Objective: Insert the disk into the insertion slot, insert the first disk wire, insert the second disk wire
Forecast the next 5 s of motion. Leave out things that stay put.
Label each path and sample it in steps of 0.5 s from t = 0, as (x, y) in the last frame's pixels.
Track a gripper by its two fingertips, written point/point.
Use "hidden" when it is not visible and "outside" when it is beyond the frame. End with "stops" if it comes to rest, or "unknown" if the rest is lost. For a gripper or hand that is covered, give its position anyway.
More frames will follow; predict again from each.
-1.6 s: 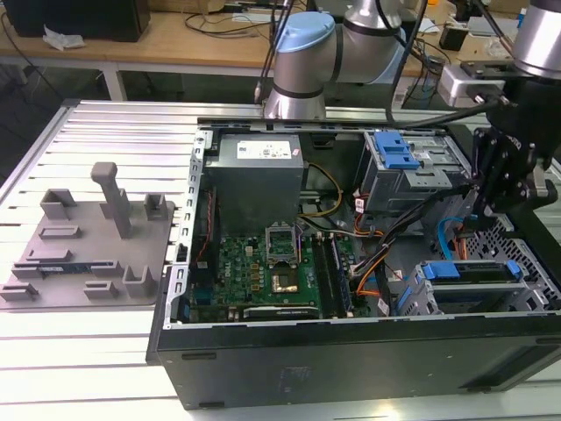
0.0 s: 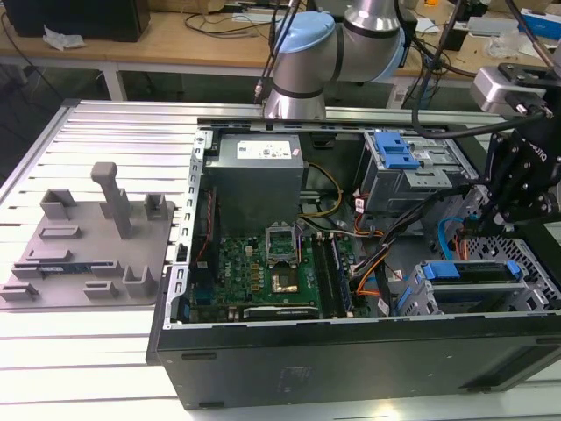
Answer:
gripper: (487, 226)/(490, 231) (487, 226)/(490, 231) (490, 230)/(493, 235) (491, 231)/(494, 235) (495, 237)/(498, 242) (497, 241)/(500, 246) (497, 241)/(500, 246) (496, 240)/(499, 245) (495, 238)/(498, 243) (495, 239)/(498, 244) (499, 245)/(502, 250)

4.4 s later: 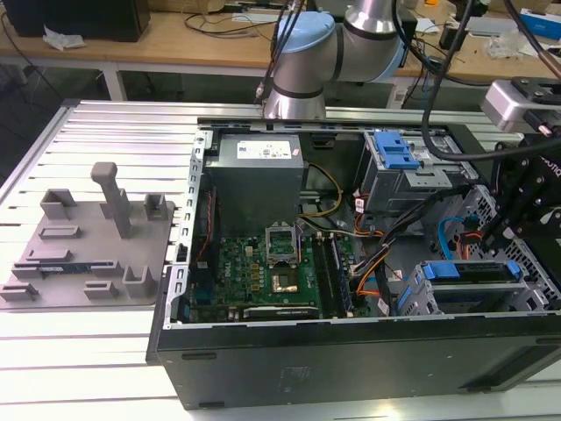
gripper: (495, 239)/(498, 243) (498, 244)/(501, 249) (500, 247)/(503, 252) (500, 250)/(503, 255) (500, 251)/(503, 256) (500, 252)/(503, 257) (500, 253)/(503, 258) (500, 253)/(502, 258) stops

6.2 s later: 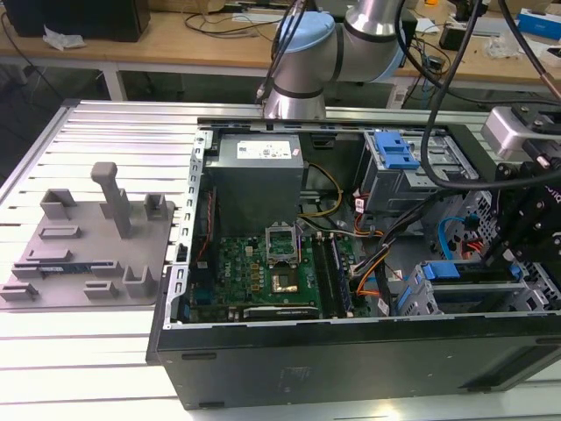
gripper: (496, 259)/(498, 264) (494, 255)/(500, 267) (501, 240)/(510, 255) (512, 224)/(521, 238) (512, 223)/(521, 238) (512, 223)/(521, 237) (511, 222)/(521, 237) (510, 221)/(520, 235) (498, 203)/(507, 214) (497, 208)/(508, 219) (474, 213)/(484, 223)

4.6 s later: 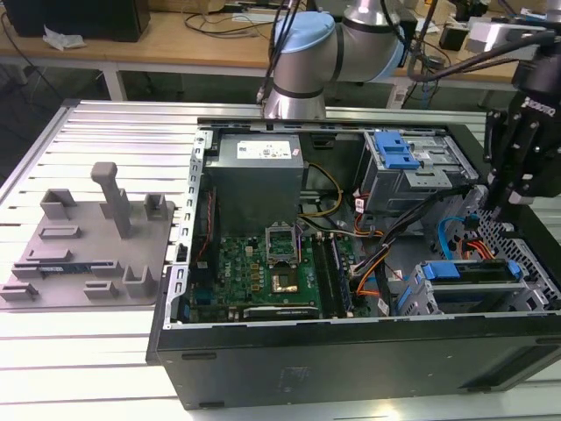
gripper: (494, 209)/(505, 219) (472, 214)/(482, 224) (470, 215)/(479, 225) (469, 213)/(477, 223) (471, 216)/(480, 225) (469, 214)/(478, 223) (469, 213)/(478, 222) (468, 214)/(477, 223) (471, 217)/(474, 220) stops

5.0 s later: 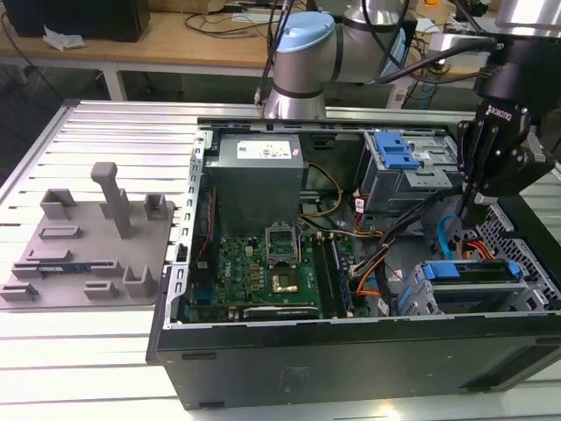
blue SATA data cable: (448, 231) (447, 230) (447, 231) (449, 233) (451, 235) (452, 237) stops
gripper: (470, 218)/(473, 220) (466, 215)/(469, 218) (466, 216)/(469, 220) (469, 222)/(471, 226) (473, 232)/(476, 237) (481, 237)/(483, 242) (481, 247)/(483, 252) stops

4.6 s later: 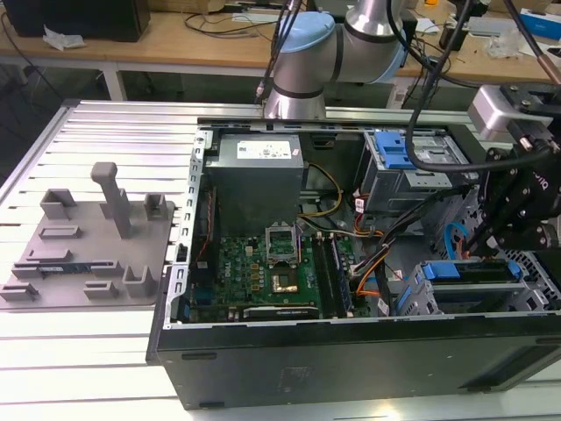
gripper: (479, 246)/(482, 251) (481, 249)/(483, 254) (481, 250)/(483, 255) (482, 251)/(484, 256) (482, 252)/(484, 257) (482, 253)/(485, 258) (482, 254)/(484, 259) (480, 256)/(483, 261) (479, 258)/(481, 263) stops

